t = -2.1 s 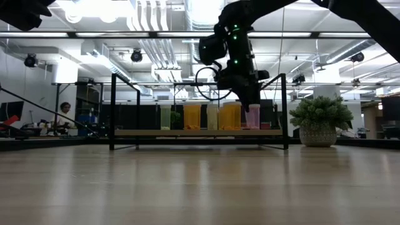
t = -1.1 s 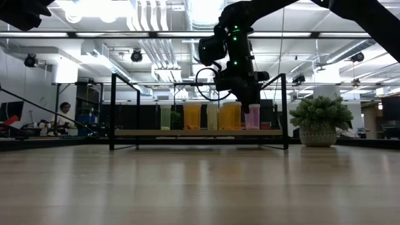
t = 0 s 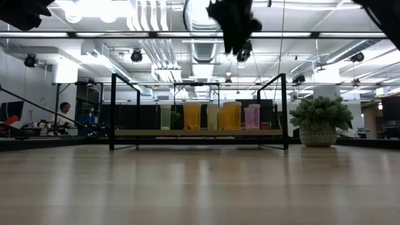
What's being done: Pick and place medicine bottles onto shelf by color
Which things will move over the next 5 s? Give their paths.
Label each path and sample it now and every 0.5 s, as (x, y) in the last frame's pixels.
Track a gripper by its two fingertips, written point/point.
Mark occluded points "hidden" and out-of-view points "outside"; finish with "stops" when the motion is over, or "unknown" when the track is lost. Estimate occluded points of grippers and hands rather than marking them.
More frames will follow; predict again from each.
orange pill bottle with label: hidden hidden hidden hidden hidden hidden hidden hidden (301, 107) (216, 111) (190, 123)
robot's right gripper: (228, 55)/(235, 56) outside outside outside outside outside outside outside (280, 85)/(288, 94) (216, 101)/(222, 104) (187, 111)/(194, 113)

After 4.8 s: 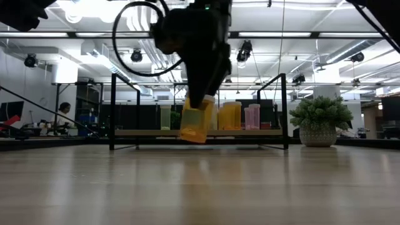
orange pill bottle with label: (197, 118) (179, 131) (179, 136) stops
robot's left gripper: outside outside outside outside outside outside outside outside outside outside (194, 65)/(193, 59)
robot's right gripper: (198, 107)/(204, 110) (180, 119)/(188, 121) (187, 97)/(197, 101) (213, 12)/(215, 24) (219, 31)/(217, 41) (234, 25)/(227, 33) (271, 2)/(261, 9) outside/(290, 4) outside stops

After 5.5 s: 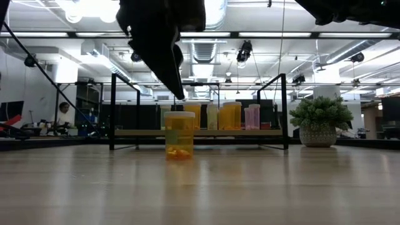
orange pill bottle with label: (179, 136) (180, 136) (180, 136) (179, 109) (143, 74) (139, 106) (140, 110) (140, 112) (141, 115) stops
robot's left gripper: (179, 93)/(172, 86) (178, 114)/(174, 109) (178, 113)/(175, 110) (176, 91)/(174, 86) (139, 63)/(145, 59) (134, 93)/(144, 92) (135, 97)/(145, 99) (135, 98)/(145, 99) (134, 99)/(147, 101) (135, 95)/(147, 97) (140, 80)/(144, 81)

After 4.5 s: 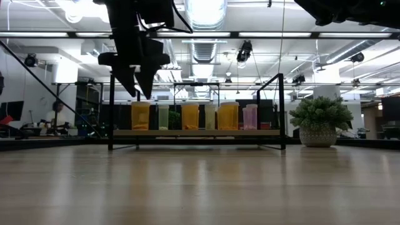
robot's left gripper: (135, 95)/(147, 97) (140, 80)/(144, 81) (145, 92)/(145, 93) (140, 100)/(140, 100) (144, 96)/(144, 96) (140, 100)/(140, 100) (151, 84)/(151, 84) (155, 4)/(155, 4) (117, 10)/(117, 10) (97, 13)/(97, 13) (93, 17)/(93, 17)
robot's right gripper: outside outside outside outside outside outside outside/(293, 0) outside outside (325, 5)/(317, 10) (323, 15)/(315, 20)

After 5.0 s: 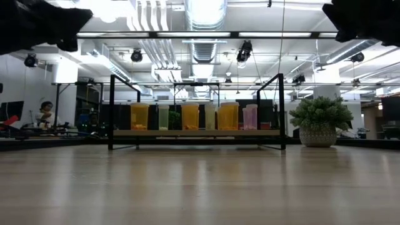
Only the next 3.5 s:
robot's right gripper: (323, 15)/(315, 20) (322, 61)/(314, 64) (324, 69)/(314, 70) stops

